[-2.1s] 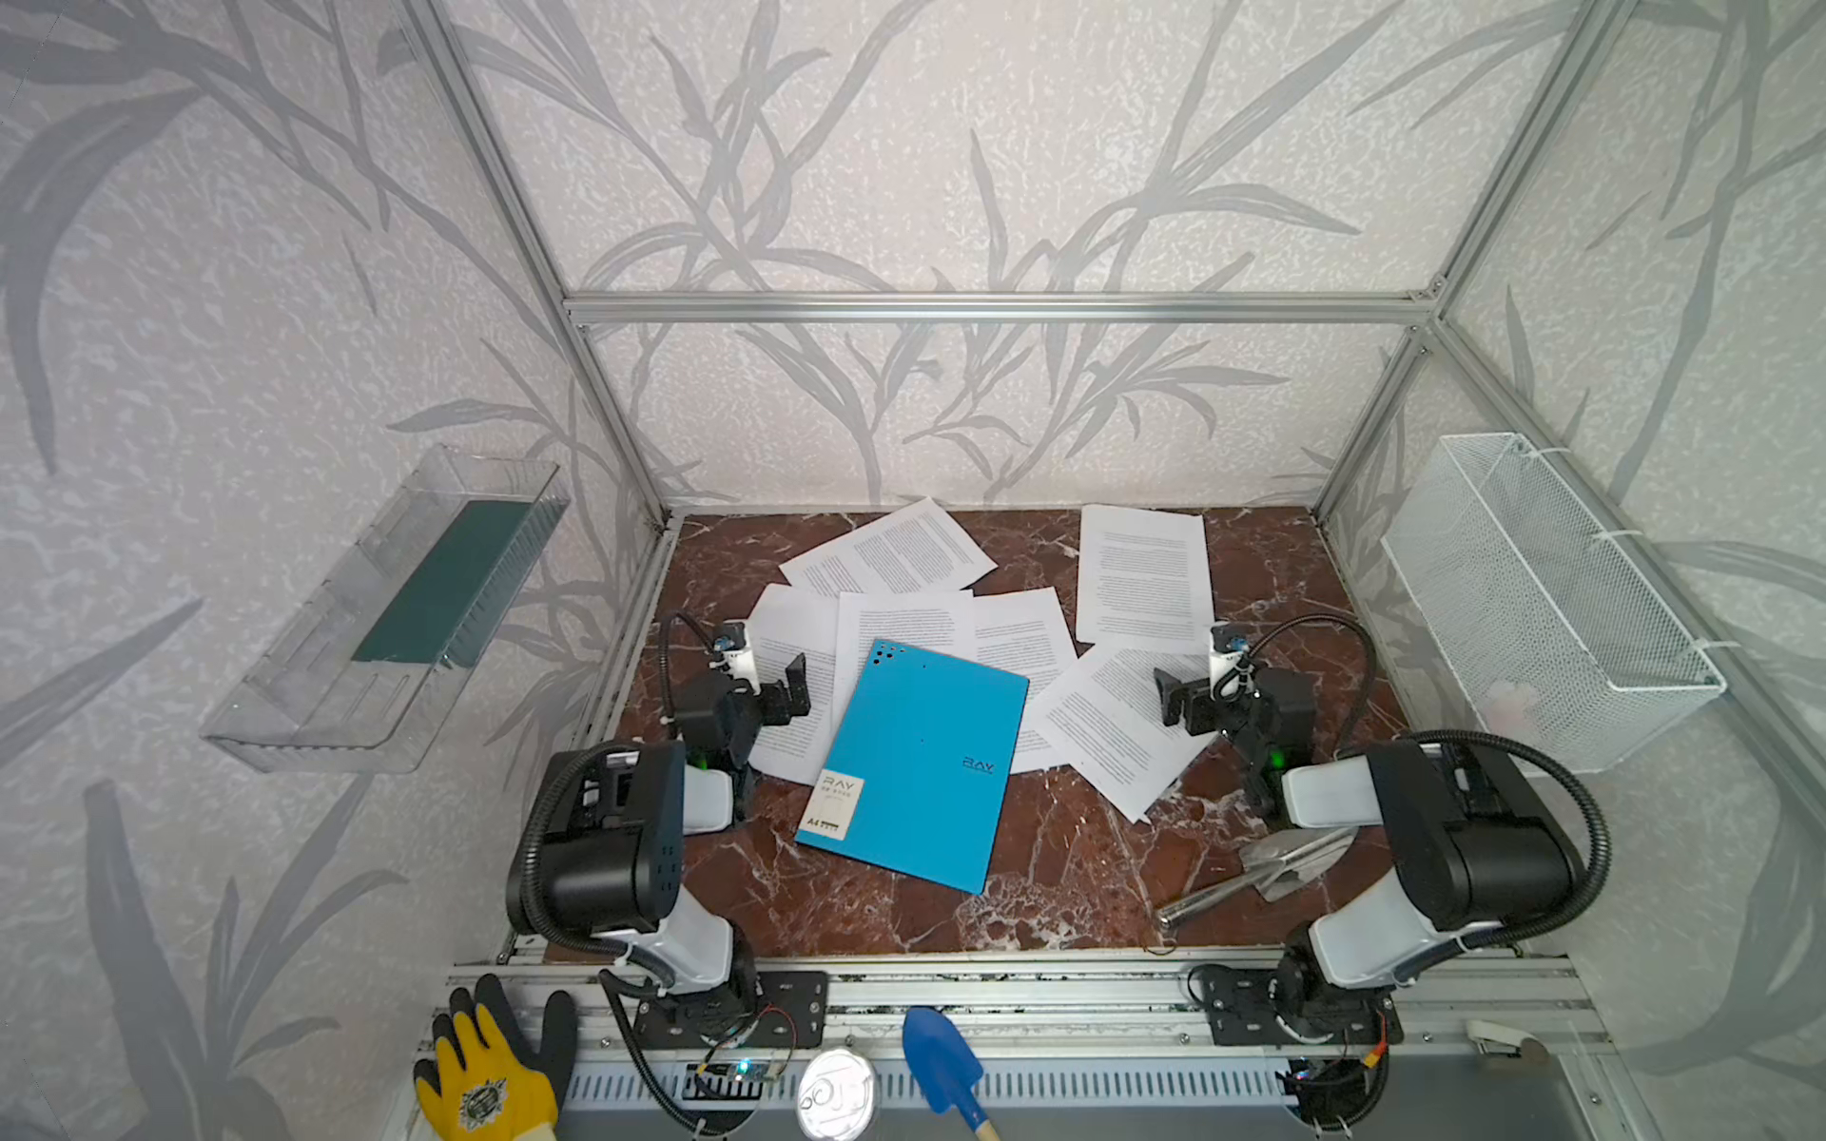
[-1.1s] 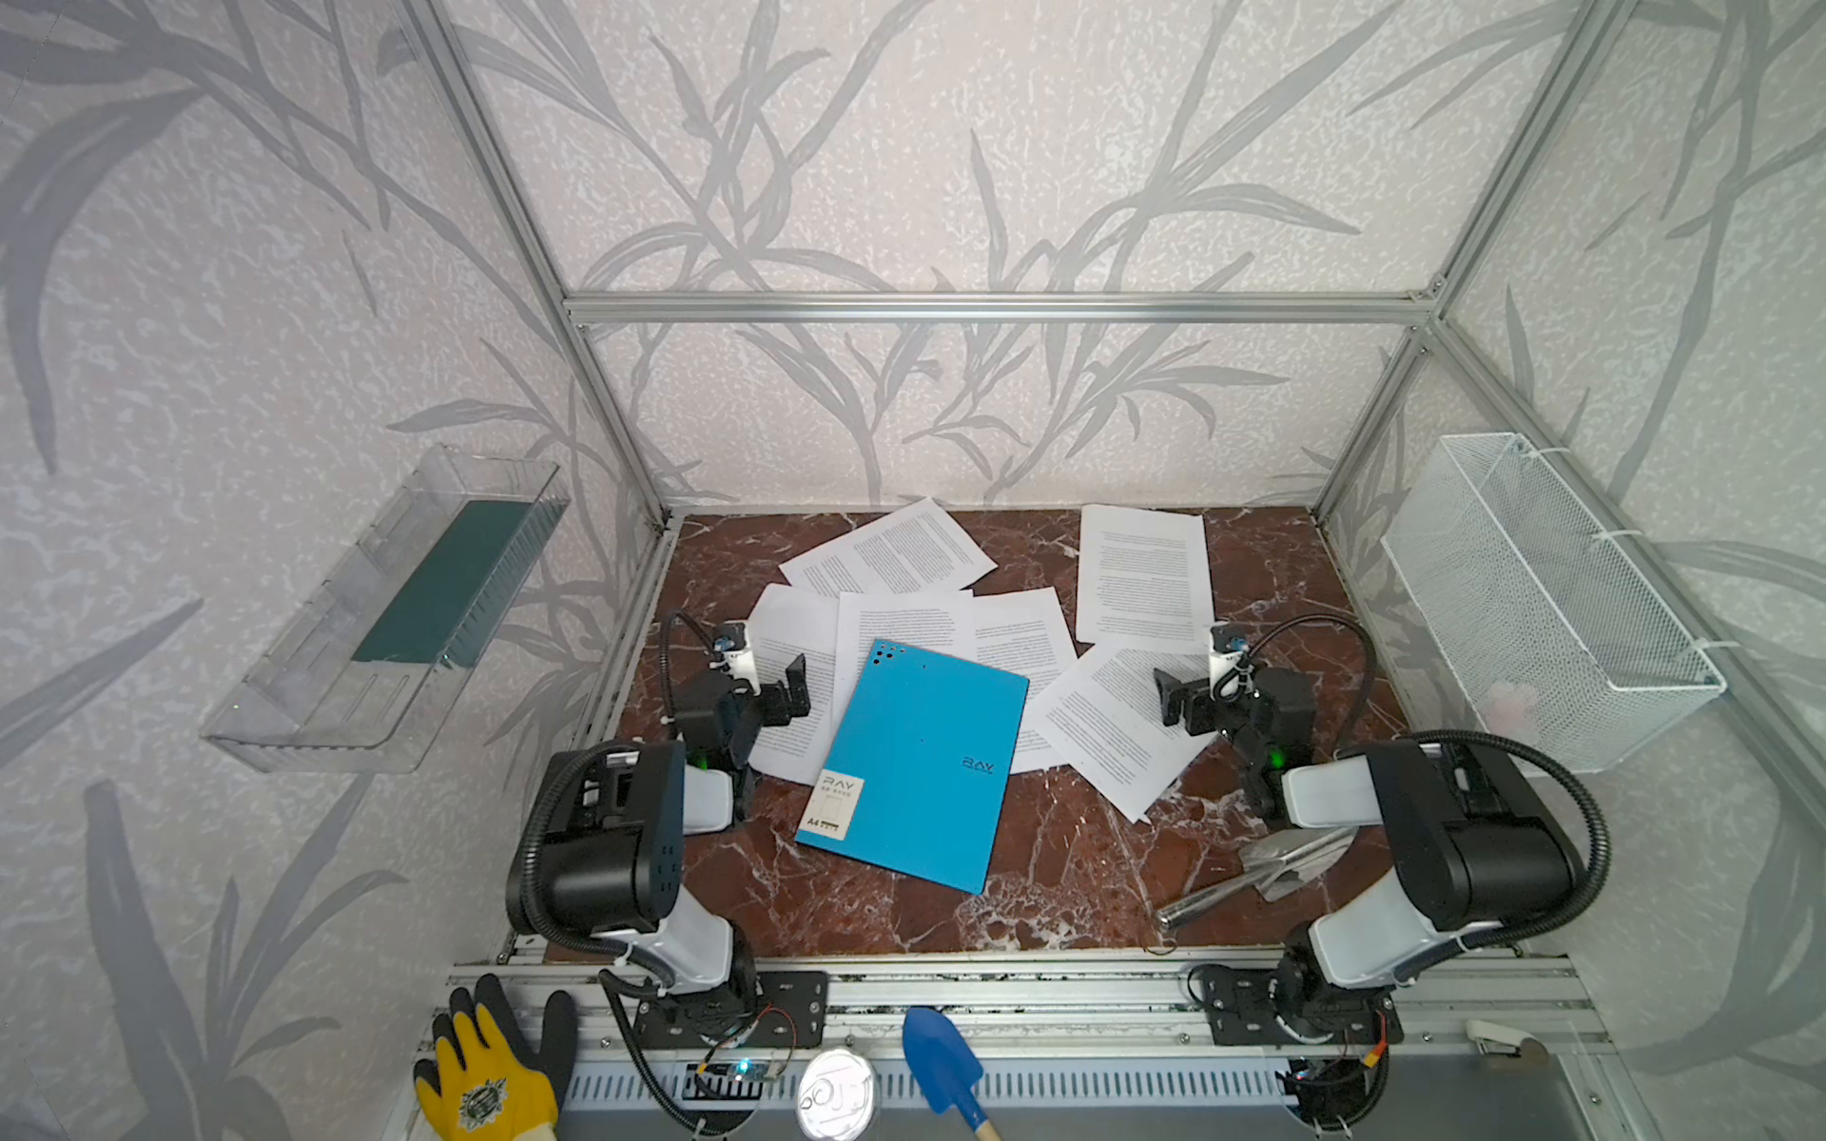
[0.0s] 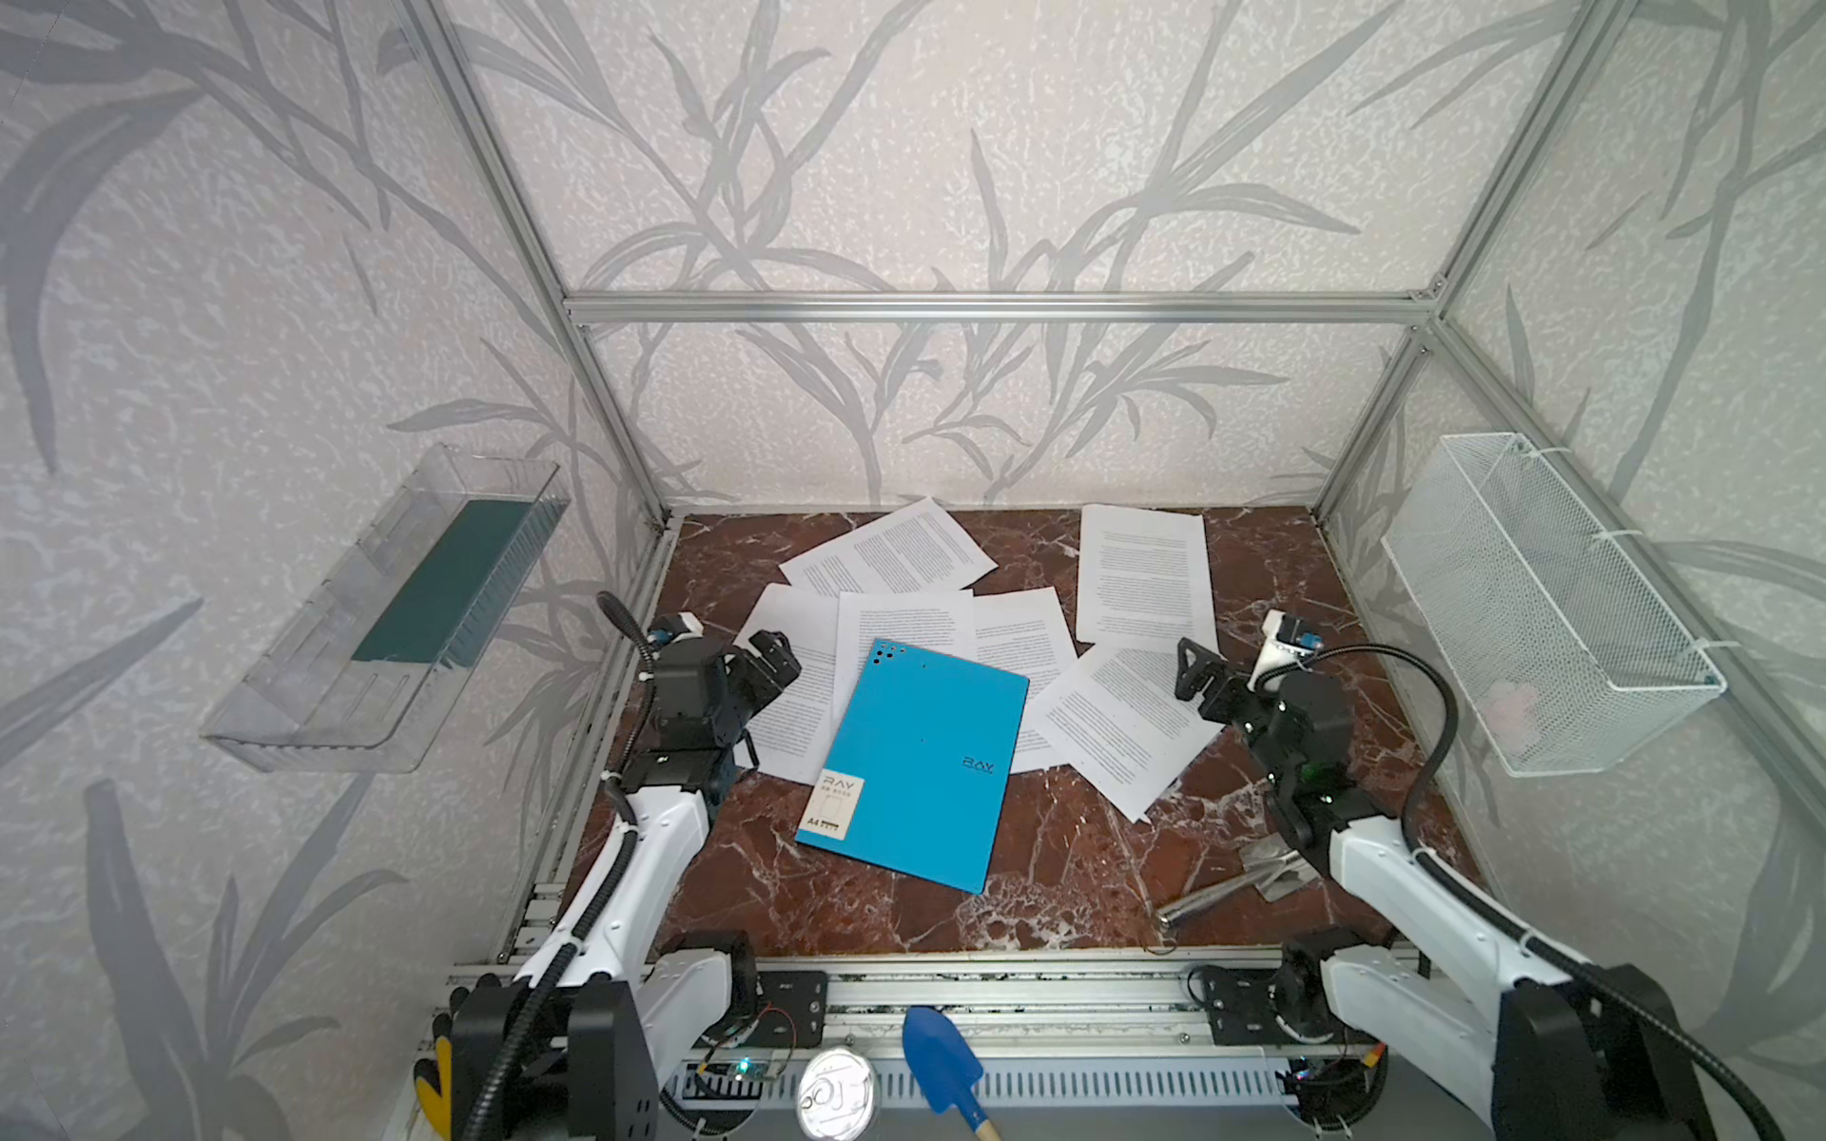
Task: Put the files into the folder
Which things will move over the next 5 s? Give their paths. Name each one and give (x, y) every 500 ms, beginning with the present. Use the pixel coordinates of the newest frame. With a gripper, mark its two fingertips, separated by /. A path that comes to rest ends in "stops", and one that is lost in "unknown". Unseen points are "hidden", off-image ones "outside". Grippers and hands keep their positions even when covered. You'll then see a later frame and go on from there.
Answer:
blue folder with black interior: (916, 762) (916, 762) (916, 762) (932, 747) (950, 732) (970, 716) (970, 716) (970, 716) (971, 714) (973, 706) (973, 690)
printed paper sheet: (1121, 725) (1158, 725) (1161, 719) (1165, 709) (1170, 701) stops
printed paper sheet: (904, 673) (904, 673) (904, 673) (906, 665) (912, 656) (919, 648) (919, 648) (919, 648) (920, 647) (923, 642) (927, 633)
robot's left gripper: (729, 681)/(781, 637) (780, 771)/(828, 733) (809, 783)/(847, 754) (830, 779)/(866, 755) (867, 755)/(903, 736) (872, 755)/(925, 730) (857, 770)/(898, 739) (906, 844)/(941, 806) (919, 828)/(947, 788) (928, 812)/(954, 778) (955, 778)/(973, 759)
robot's right gripper: (1180, 641)/(1244, 657) (1018, 714)/(1076, 709) (975, 742)/(1033, 737) (963, 719)/(1018, 721) (981, 697)/(1034, 701) (973, 677)/(1021, 679) (1021, 695)/(1074, 701) (1022, 707)/(1072, 717) (1018, 715)/(1065, 728) stops

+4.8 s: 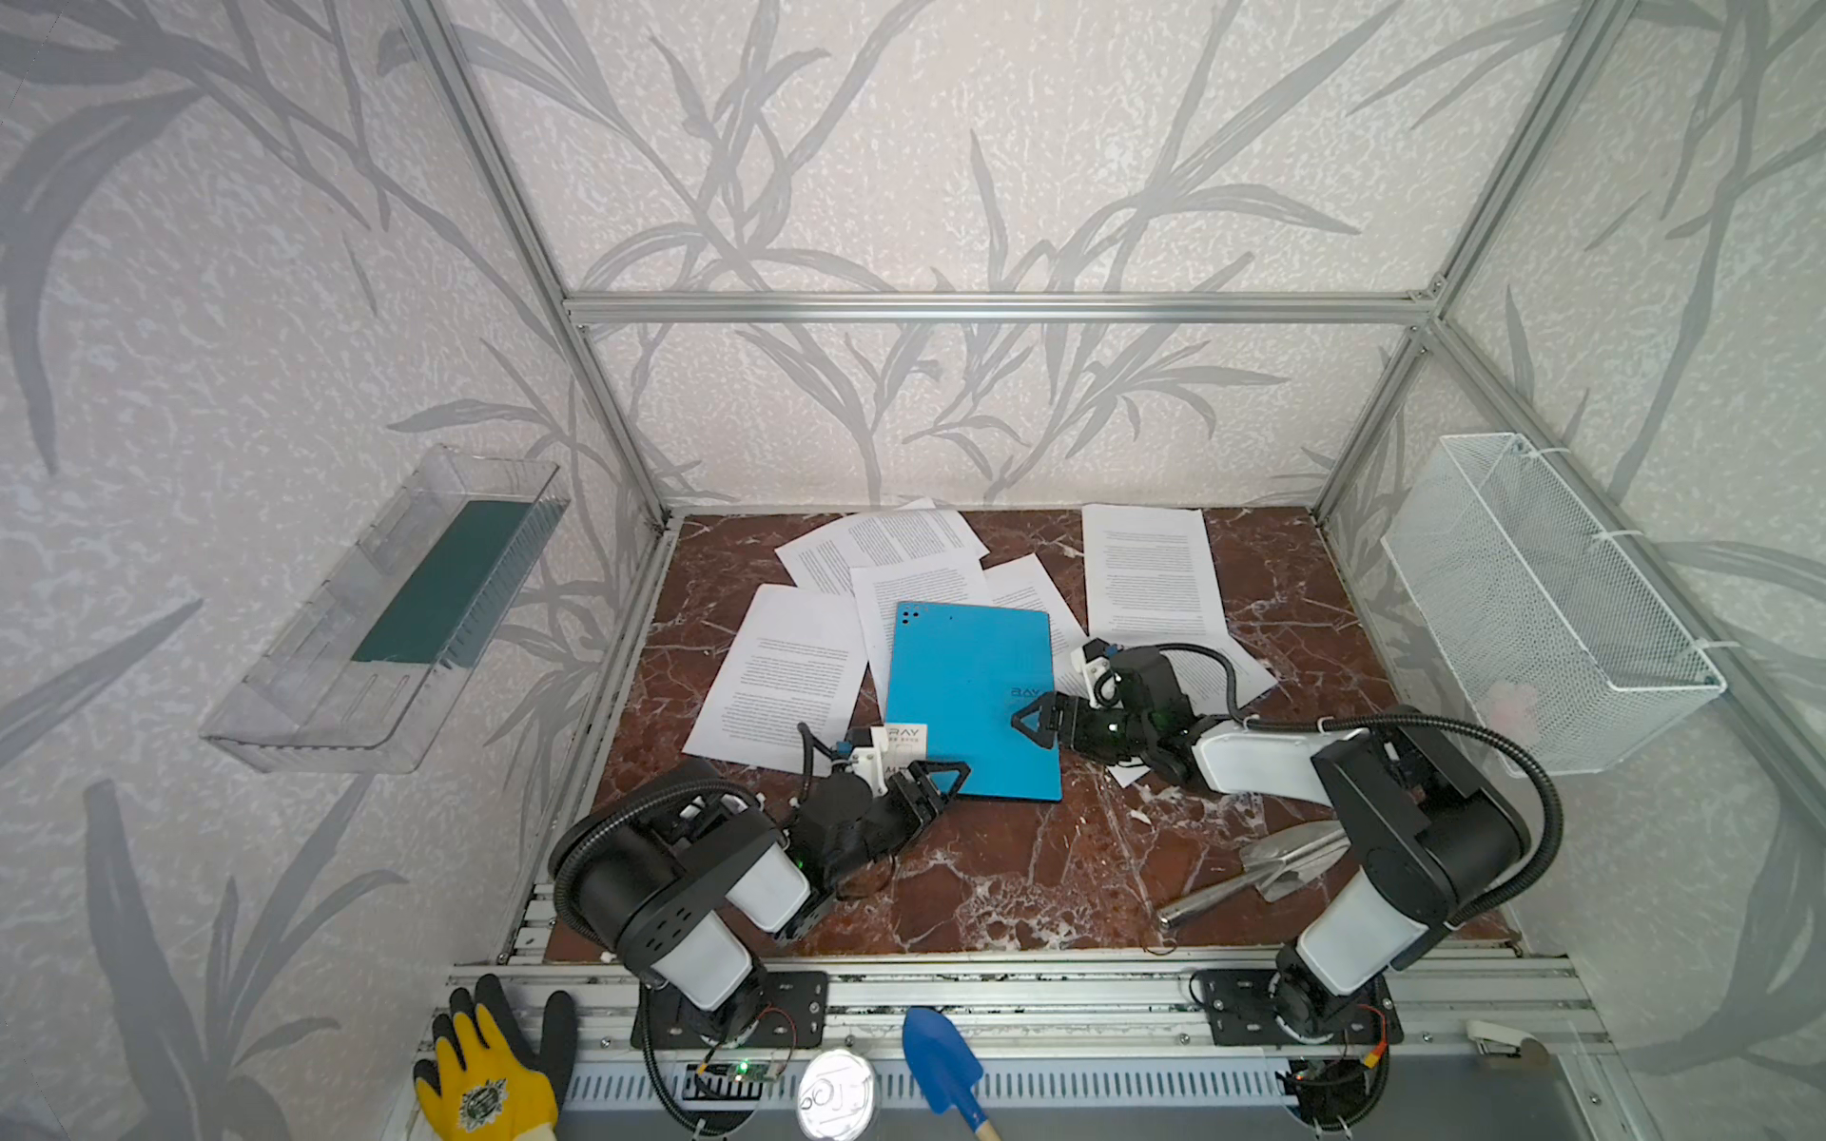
blue folder with black interior: (973, 699) (976, 685) (981, 676) (975, 672) (956, 663) (942, 657) (934, 656) (931, 652) (948, 651) (980, 675) (1009, 709)
printed paper sheet: (927, 636) (928, 632) (930, 630) (924, 626) (903, 623) (885, 622) (877, 622) (870, 622) (869, 622) (874, 621) (884, 618)
robot's left gripper: (947, 794)/(967, 770) (966, 759)/(982, 744) (969, 757)/(984, 742) (971, 755)/(985, 741) (979, 756)/(993, 743) (969, 721)/(994, 711) (822, 734)/(855, 708) (854, 726)/(885, 705) (860, 714)/(891, 691) (807, 715)/(856, 683) (811, 719)/(860, 691)
robot's right gripper: (1012, 721)/(1056, 736) (1018, 711)/(1063, 723) (1021, 711)/(1067, 720) (1011, 698)/(1052, 715) (1009, 677)/(1034, 694) (1006, 671)/(1015, 679) (1002, 664)/(1010, 671) (986, 653)/(997, 661) (990, 649)/(992, 650) (1022, 663)/(1023, 663) (1055, 702)/(1057, 703)

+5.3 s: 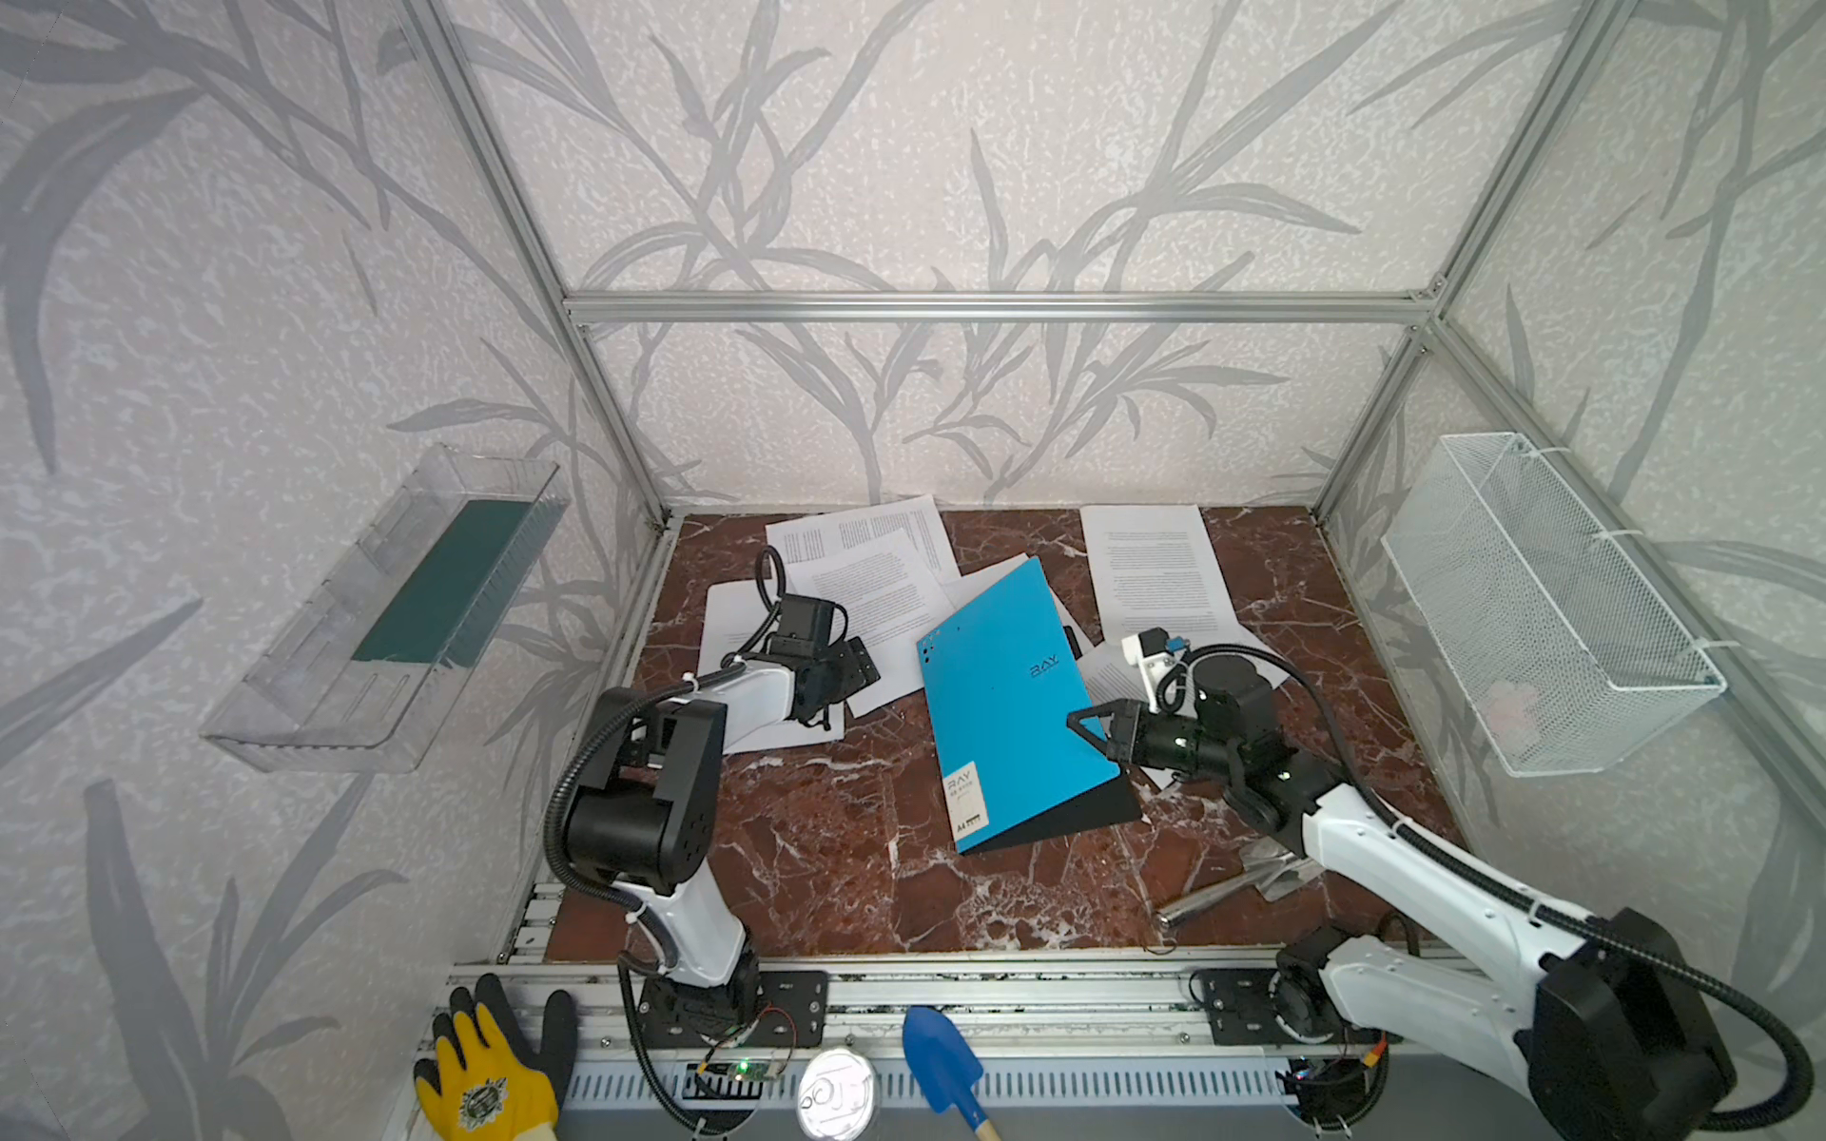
blue folder with black interior: (1021, 725) (1002, 731) (982, 738) (962, 745) (951, 760) stops
robot's left gripper: (824, 694)/(870, 667) (824, 676)/(869, 648) (834, 673)/(880, 646) (748, 648)/(815, 625) (768, 683)/(835, 662) (876, 775)/(927, 751) (893, 804)/(943, 787) (889, 797)/(943, 785) stops
robot's right gripper: (1068, 719)/(1071, 720) (1077, 728)/(1094, 729) (1019, 722)/(1053, 709) (799, 786)/(841, 743) (826, 756)/(870, 730) (959, 767)/(988, 757) (969, 781)/(985, 776) stops

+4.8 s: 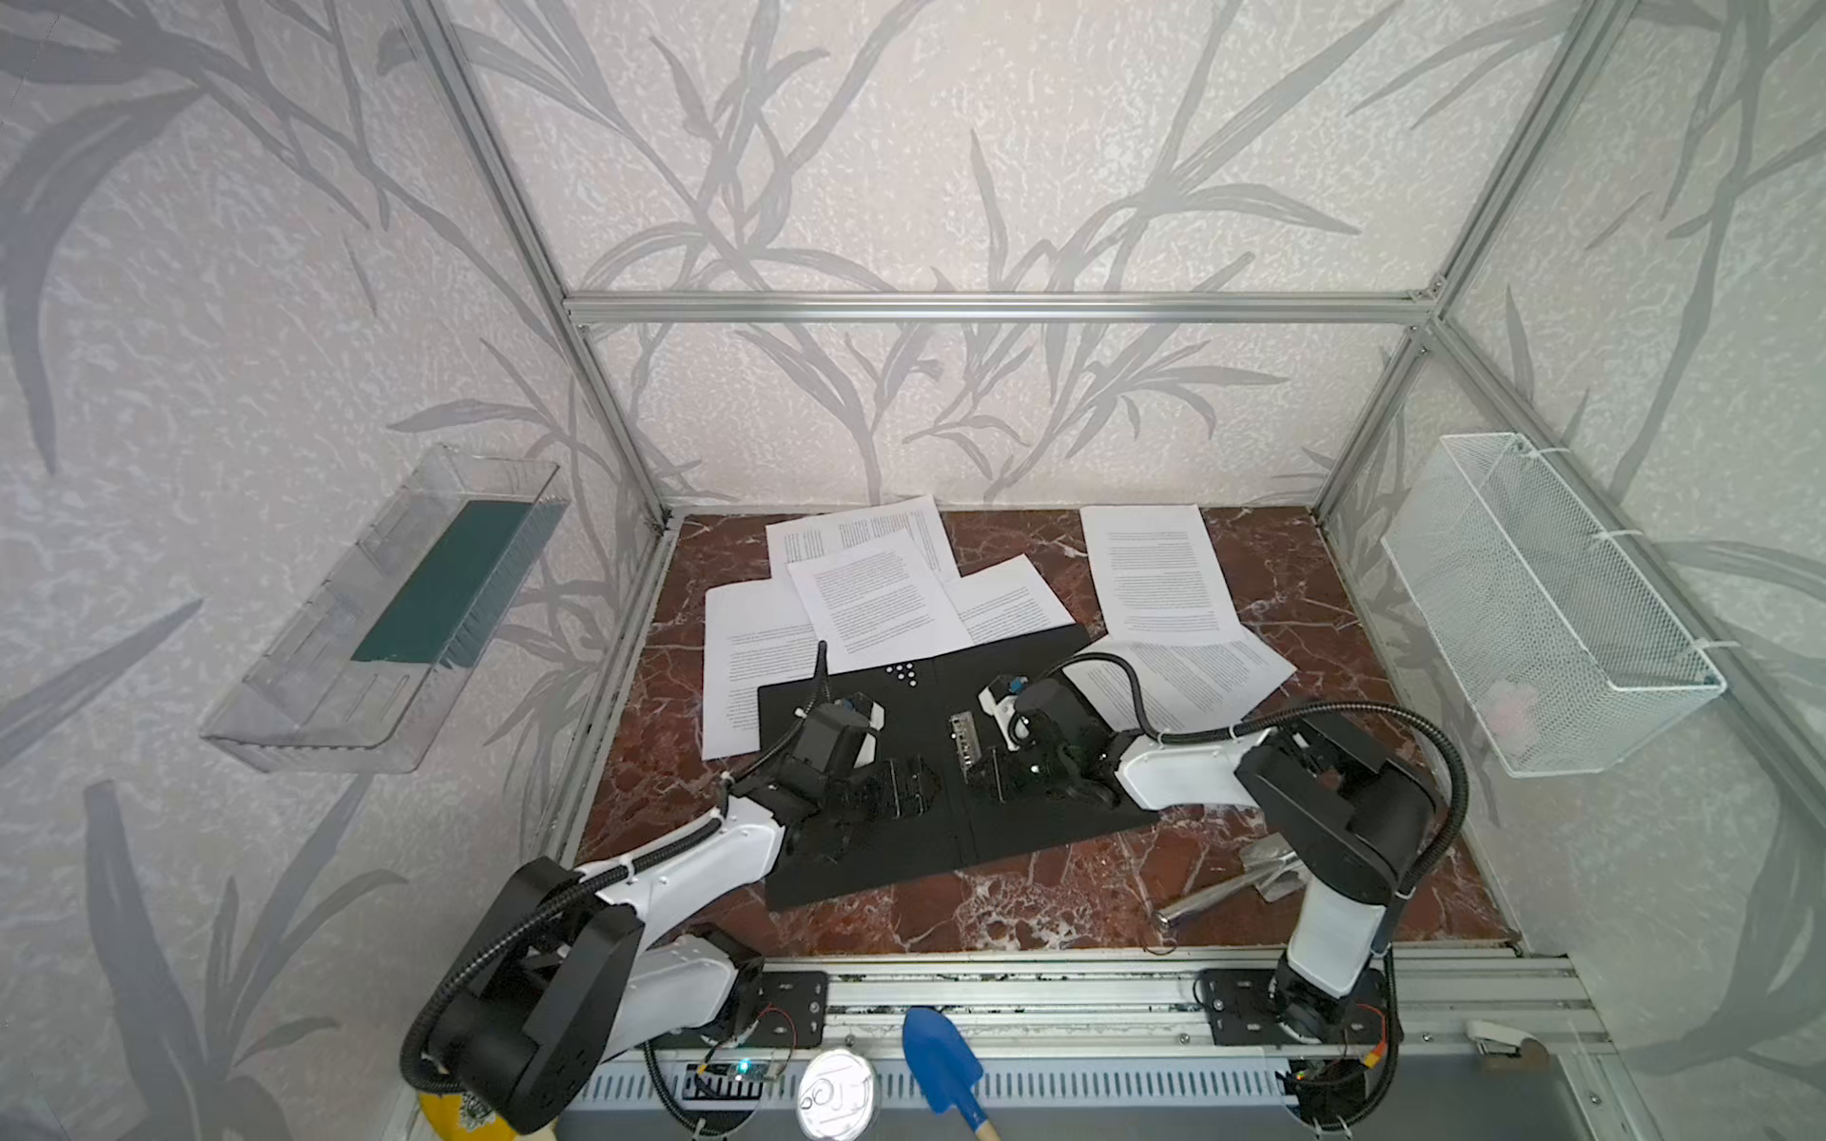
blue folder with black interior: (947, 762) (933, 759) (933, 759) (934, 759) (937, 760) (933, 760) (903, 755) (876, 750) stops
robot's left gripper: (880, 796)/(937, 783) (870, 793)/(929, 780) (865, 792)/(925, 779) (866, 795)/(926, 782) (855, 805)/(916, 791) (853, 806)/(914, 792) (847, 798)/(909, 785) (840, 783)/(902, 769) (930, 746)/(989, 739) (1036, 682)/(1079, 680) (1051, 672)/(1086, 670)
robot's right gripper: (970, 777)/(973, 777) (969, 768)/(971, 768) (964, 751)/(982, 745) (980, 775)/(1016, 765) (1049, 747)/(1103, 752) (1092, 736)/(1154, 752) (1053, 757)/(1114, 763) (1006, 785)/(1061, 785) (1132, 692)/(1187, 719) (1160, 713)/(1212, 745) (1177, 702)/(1232, 729)

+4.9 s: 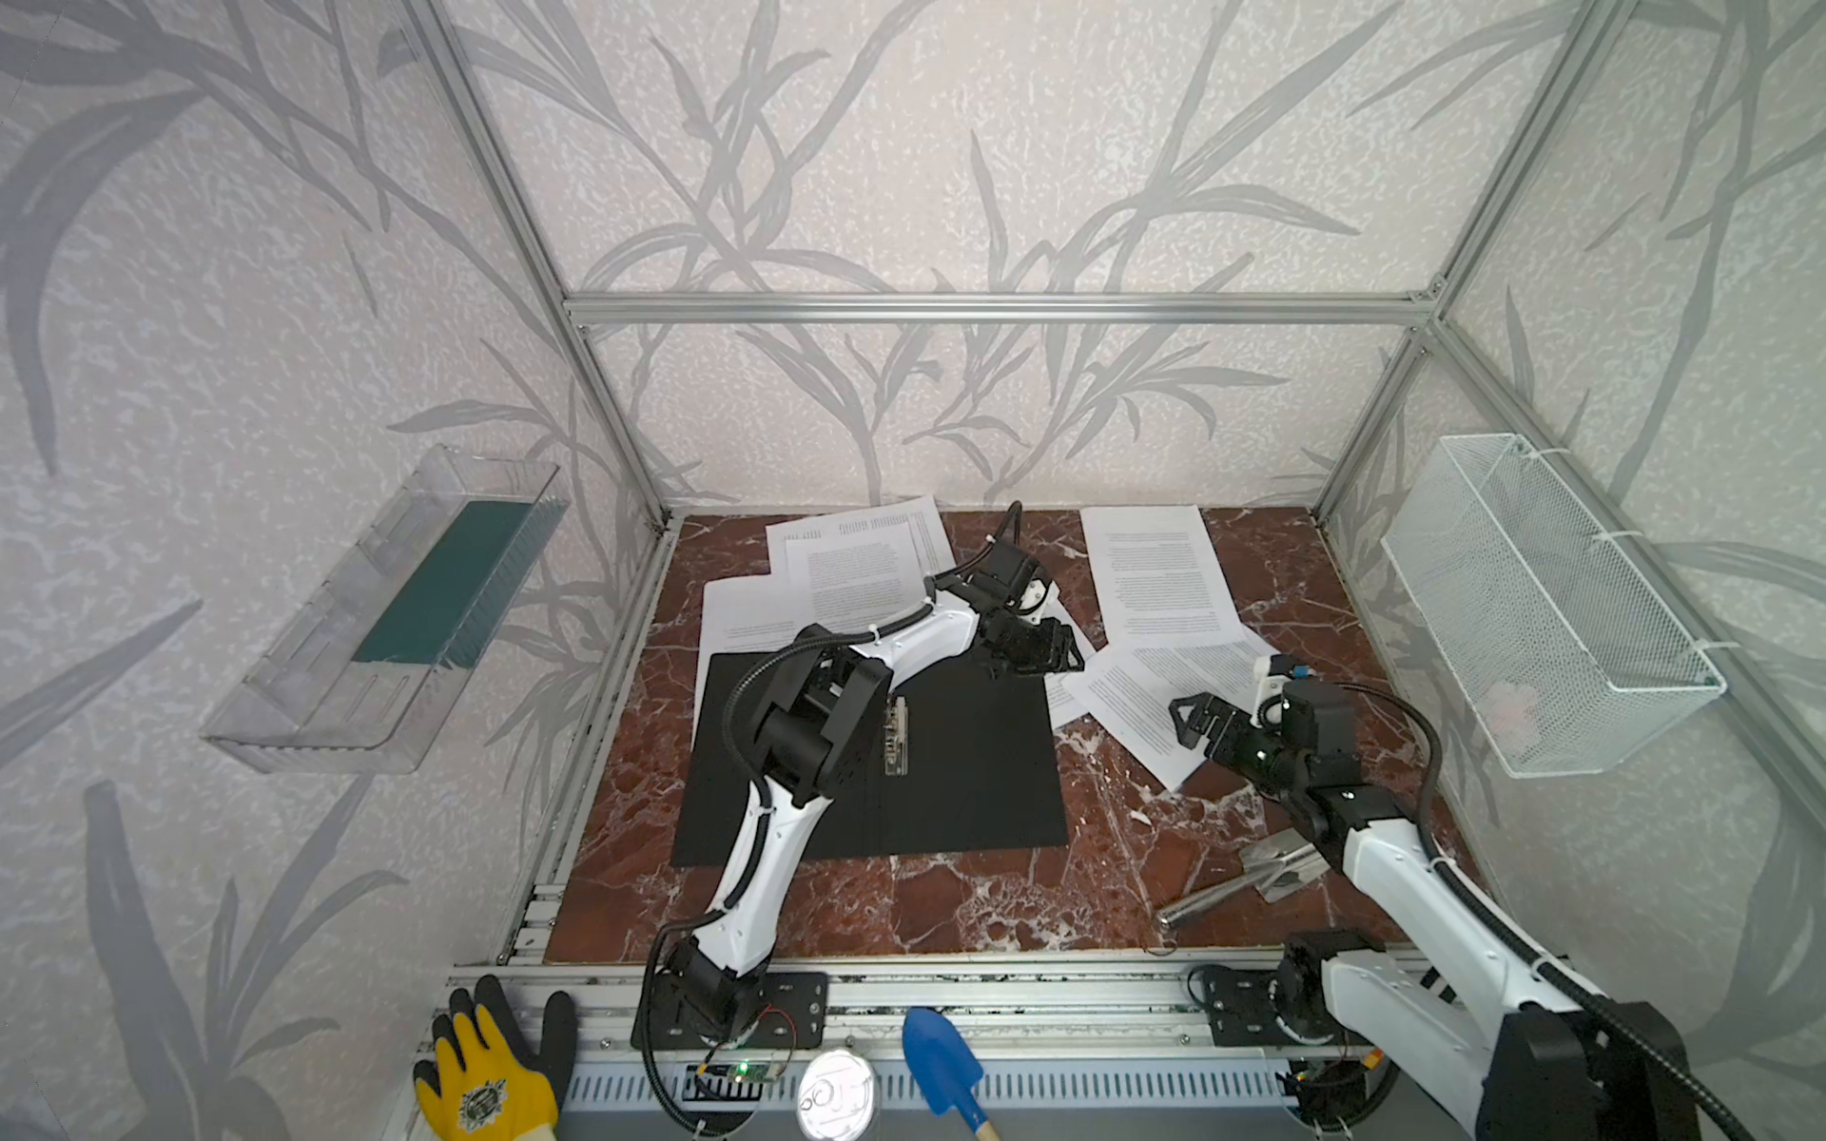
printed paper sheet: (1176, 696) (1176, 696) (1176, 696) (1176, 695) (1178, 694) (1153, 693) (1040, 681) (940, 695) (909, 719) (896, 723) (876, 722)
robot's left gripper: (1050, 669)/(1086, 666) (1059, 677)/(1091, 674) (1071, 678)/(1095, 674) (1072, 680)/(1093, 676) (1078, 678)/(1086, 676) (1080, 669)/(1081, 668) (966, 657)/(967, 657) (845, 751)/(847, 751) (824, 806)/(825, 806) (814, 810)/(815, 809) (792, 817)/(794, 816)
robot's right gripper: (1173, 704)/(1227, 733) (1179, 703)/(1235, 730) (1174, 706)/(1229, 733) (1173, 706)/(1227, 733) (1174, 705)/(1227, 733) (1180, 703)/(1234, 731) (1167, 710)/(1220, 736) (1033, 725)/(1089, 724) (962, 721)/(1015, 716) (942, 718)/(990, 714) (932, 717)/(980, 713)

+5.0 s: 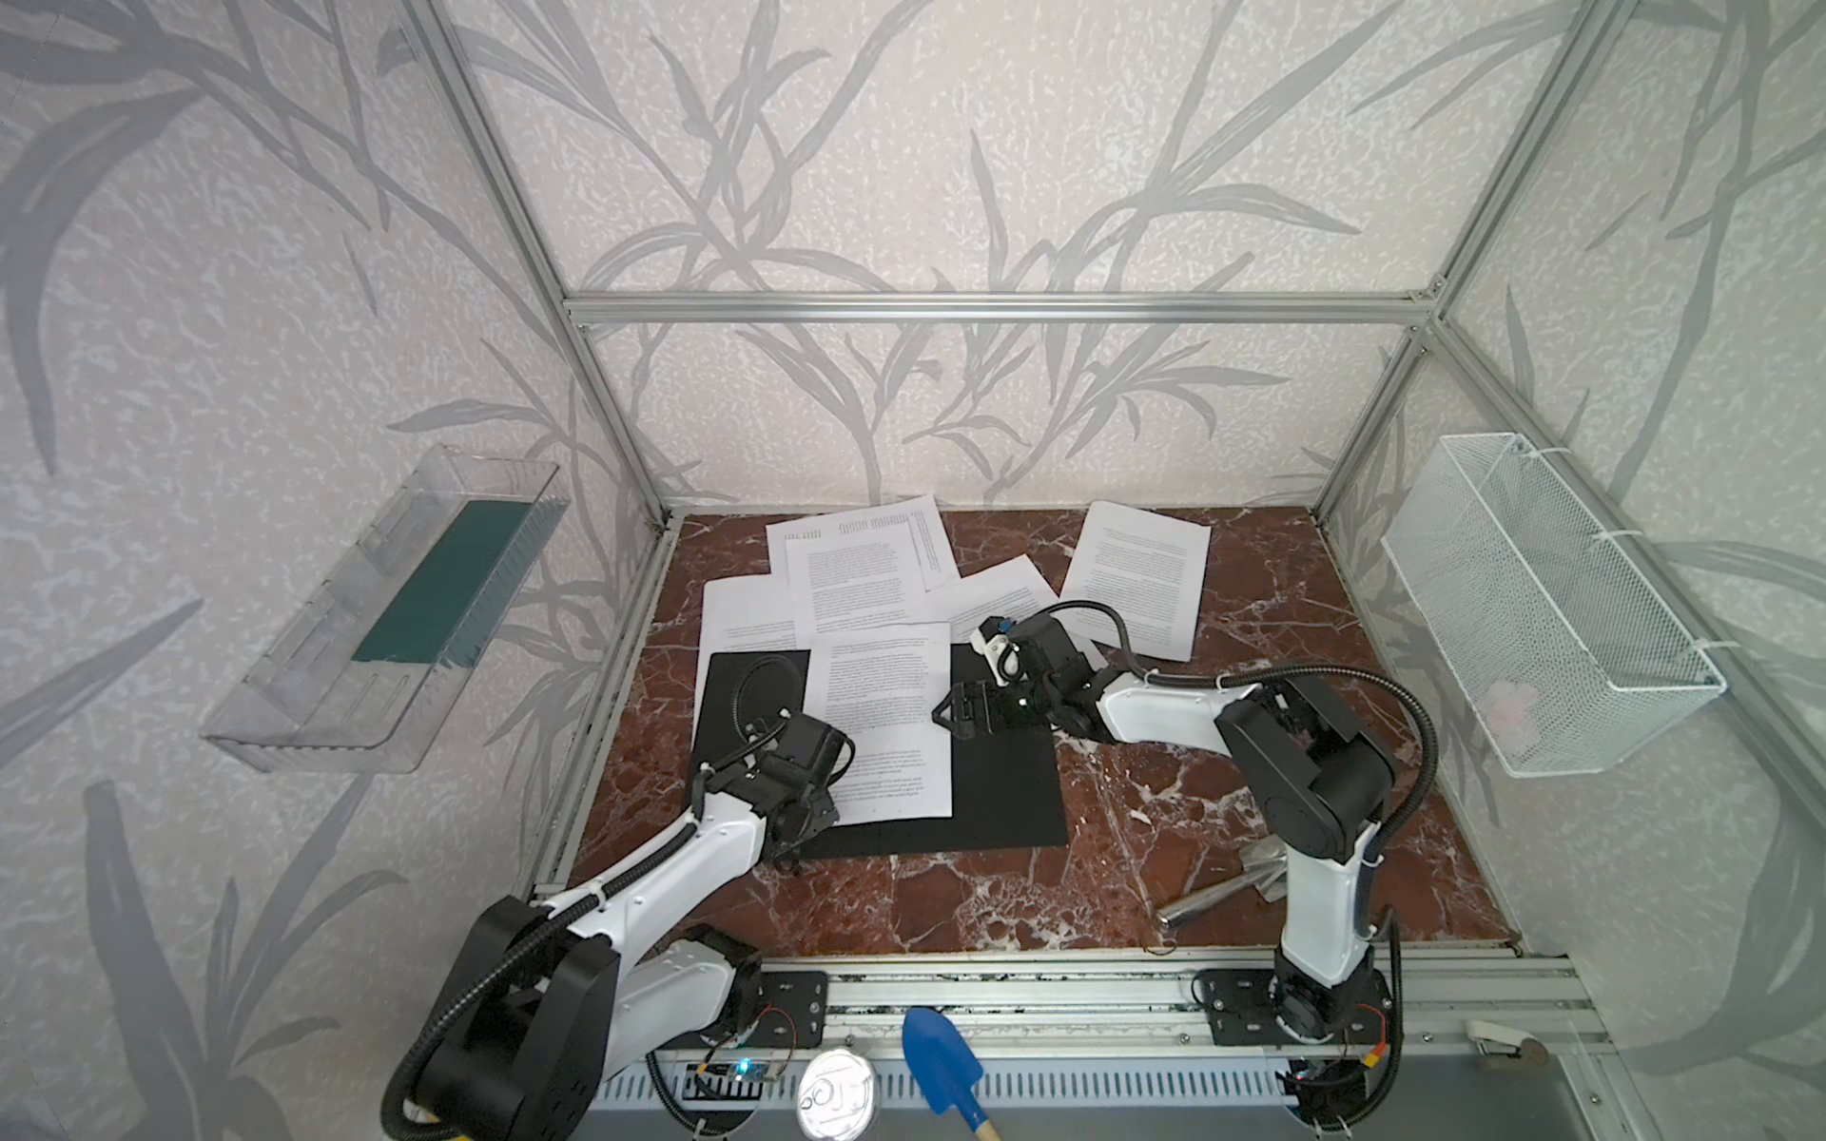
printed paper sheet: (876, 722) (876, 719) (873, 716) (895, 712) (924, 730) (954, 742) (972, 732) stops
robot's left gripper: (792, 817)/(794, 816) (792, 819)/(794, 819) (793, 819)/(794, 818) (798, 771)/(864, 741) (799, 724)/(872, 719) (827, 739)/(889, 727) stops
robot's right gripper: (932, 717)/(980, 713) (909, 722)/(947, 719) (910, 719)/(925, 719) (924, 711)/(926, 711) (985, 743)/(987, 743) (1017, 756)/(1020, 756) (1014, 735)/(1017, 735) (1024, 734)/(1027, 734) (1010, 727)/(1013, 727) stops

